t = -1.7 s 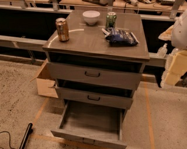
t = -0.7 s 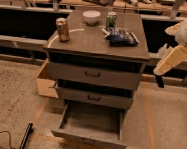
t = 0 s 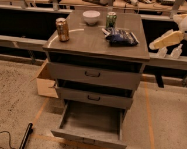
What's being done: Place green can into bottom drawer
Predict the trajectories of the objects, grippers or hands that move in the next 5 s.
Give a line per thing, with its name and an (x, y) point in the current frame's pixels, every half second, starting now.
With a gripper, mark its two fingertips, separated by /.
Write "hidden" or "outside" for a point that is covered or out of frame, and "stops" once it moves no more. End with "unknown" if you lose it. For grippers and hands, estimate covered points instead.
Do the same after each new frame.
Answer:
robot gripper with yellow fingers: (150, 47)/(174, 17) (143, 33)/(168, 11) (133, 21)/(157, 6) (132, 22)/(156, 7) (128, 23)/(153, 9) (124, 23)/(148, 11) (120, 25)/(142, 13) (116, 26)/(138, 14) (112, 25)/(134, 13) (107, 25)/(130, 13) (103, 24)/(126, 13)

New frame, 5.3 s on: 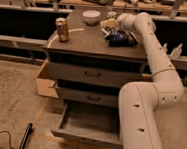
green soda can: (111, 21) (111, 21) (113, 20) (113, 18) (113, 15) (110, 13) (107, 13) (104, 13) (101, 9) (108, 0) (106, 1)
robot gripper with yellow fingers: (101, 24)/(123, 14) (101, 23)/(119, 15) (104, 21)/(112, 17) (105, 18)/(111, 14) (105, 15)/(110, 11) (102, 12)/(106, 9) (98, 13)/(103, 9) (96, 13)/(100, 9) (93, 7)/(97, 4) (98, 0)/(103, 0) (95, 0)/(100, 0)

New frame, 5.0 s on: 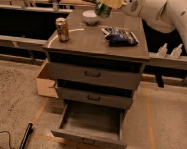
green soda can: (106, 1) (86, 32) (78, 42) (69, 53) (57, 72) (55, 91) (55, 97) (62, 100) (68, 102) (73, 104) (75, 107)
robot gripper with yellow fingers: (95, 0)/(100, 0) (76, 31)/(80, 27) (68, 41)/(73, 36) (58, 53)/(64, 46) (45, 72)/(52, 64) (44, 93)/(50, 82) (44, 99)/(50, 88) (52, 103)/(58, 92) (60, 106)/(66, 94) (66, 108)/(72, 97) (68, 111)/(74, 100)

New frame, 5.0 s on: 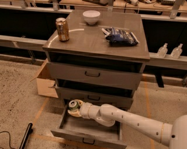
green soda can: (75, 107) (75, 110) (76, 112) (77, 115) (78, 116) (78, 116) (77, 115) (78, 115) (78, 115) stops
robot gripper with yellow fingers: (68, 111)/(74, 100) (69, 113)/(75, 103) (69, 116)/(76, 106) (71, 119)/(77, 109) (72, 120)/(78, 110) (72, 119)/(78, 110) (72, 118)/(78, 109) (73, 118)/(78, 109) (73, 118)/(79, 109) (74, 118)/(80, 109) (74, 120)/(80, 110)

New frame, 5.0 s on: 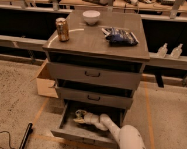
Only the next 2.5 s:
robot gripper with yellow fingers: (74, 120)/(80, 110) (75, 123)/(83, 108) (77, 123)/(86, 108) (82, 120)/(86, 113) (88, 118)/(89, 117) (93, 120)/(93, 118)

